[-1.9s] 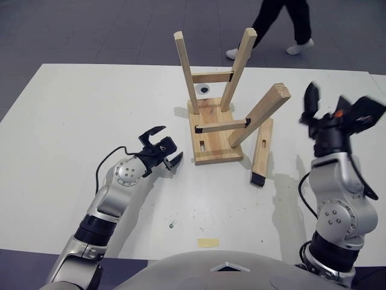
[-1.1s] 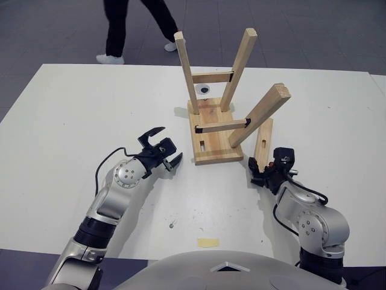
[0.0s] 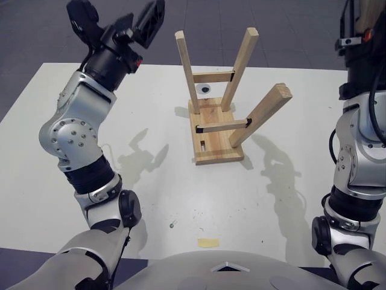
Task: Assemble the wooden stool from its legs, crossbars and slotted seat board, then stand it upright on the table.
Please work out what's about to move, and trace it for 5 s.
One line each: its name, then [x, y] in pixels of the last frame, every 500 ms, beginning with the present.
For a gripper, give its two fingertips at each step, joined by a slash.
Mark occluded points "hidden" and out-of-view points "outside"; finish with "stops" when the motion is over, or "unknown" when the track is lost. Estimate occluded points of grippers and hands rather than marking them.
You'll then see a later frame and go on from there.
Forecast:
wooden leg with slot: [368, 9] [188, 15] [188, 23] [193, 28] [165, 16] [79, 34] [102, 52] [123, 69] [145, 91] [145, 93] [150, 105]
wooden stool: [223, 111] [223, 111] [223, 111] [223, 111] [223, 111] [223, 111] [212, 114] stops
left gripper: [130, 13]/[162, 0] [124, 0]/[160, 0] [139, 0]/[165, 0] [134, 0]/[160, 0] outside [43, 0]/[70, 0] [79, 17]/[104, 16] [106, 36]/[128, 36] [130, 60]/[151, 60] [128, 62]/[148, 61] [129, 77]/[148, 73]
right gripper: [350, 0]/[377, 0] [198, 58]/[224, 28] [198, 65]/[223, 37] [202, 71]/[227, 46] [225, 65]/[266, 35] [302, 49]/[353, 39] [285, 45]/[325, 35] [233, 109]/[251, 78] [225, 125]/[233, 103] [222, 121]/[231, 104] [222, 121]/[232, 104]

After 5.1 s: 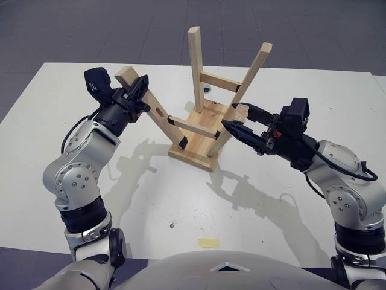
wooden leg with slot: [151, 108] [154, 105] [158, 105] [160, 108] [163, 111] [164, 114] [164, 116] [165, 114] [161, 107] [162, 108] [166, 110]
left gripper: [129, 80]/[148, 75] [133, 76]/[152, 72] [140, 76]/[159, 74] [143, 79]/[163, 78] [147, 84]/[166, 83] [150, 88]/[169, 87] [151, 92]/[169, 92] [153, 90]/[172, 91] [148, 60]/[169, 64] outside [145, 24]/[182, 21]
right gripper: [221, 121]/[232, 105] [220, 120]/[231, 104] [220, 121]/[231, 105] [222, 123]/[234, 107] [224, 124]/[236, 109] [222, 124]/[234, 110] [213, 123]/[225, 110] [215, 72]/[239, 54] [217, 43]/[251, 26] [229, 25]/[264, 16] [250, 28]/[286, 28]

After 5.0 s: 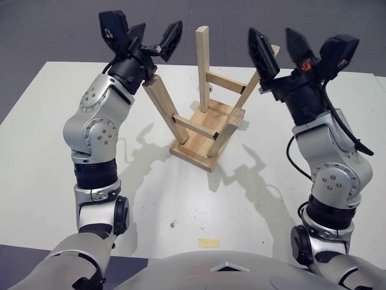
wooden leg with slot: [166, 110] [151, 101] [150, 102] [153, 100] [167, 94] [183, 90] [182, 91] [182, 89] [176, 104] [170, 126] [168, 133]
wooden stool: [206, 112] [201, 121] [200, 121] [200, 123] [205, 125] [218, 123] [218, 123] [218, 120] [214, 120] [206, 122] [202, 124]
left gripper: [145, 24]/[182, 21] [37, 0]/[80, 0] [118, 133]/[141, 146] [162, 144]/[177, 165] [173, 136]/[190, 154] [182, 132]/[196, 151] [178, 136]/[190, 156] [179, 137]/[187, 149] [179, 125]/[183, 129] [146, 93]/[156, 96] [136, 96]/[151, 105]
right gripper: [250, 28]/[286, 28] [200, 135]/[226, 118] [245, 133]/[265, 123] [230, 140]/[247, 126] [228, 157]/[242, 142] [234, 156]/[248, 140] [238, 157]/[250, 144] [238, 154]/[247, 146] [247, 128]/[253, 126] [266, 117]/[278, 115] [259, 134]/[276, 125]

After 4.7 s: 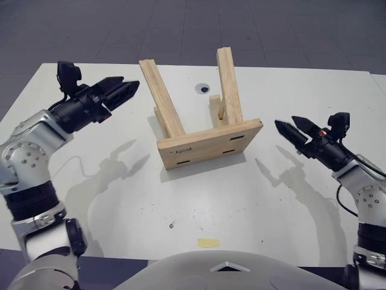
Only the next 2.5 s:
wooden leg with slot: [168, 134] [169, 133] [169, 132] [168, 132] [170, 116] [172, 92]
wooden stool: [202, 123] [202, 125] [201, 126] [198, 123] [204, 85] [201, 57]
left gripper: [124, 77]/[139, 82] [144, 108]/[159, 121] [161, 134]/[174, 152] [162, 133]/[168, 141] [160, 68]/[166, 62] [140, 47]/[154, 22]
right gripper: [275, 120]/[292, 117] [249, 144]/[265, 131] [228, 163]/[242, 144] [232, 158]/[239, 149] [262, 80]/[264, 87] [302, 14]/[282, 42]

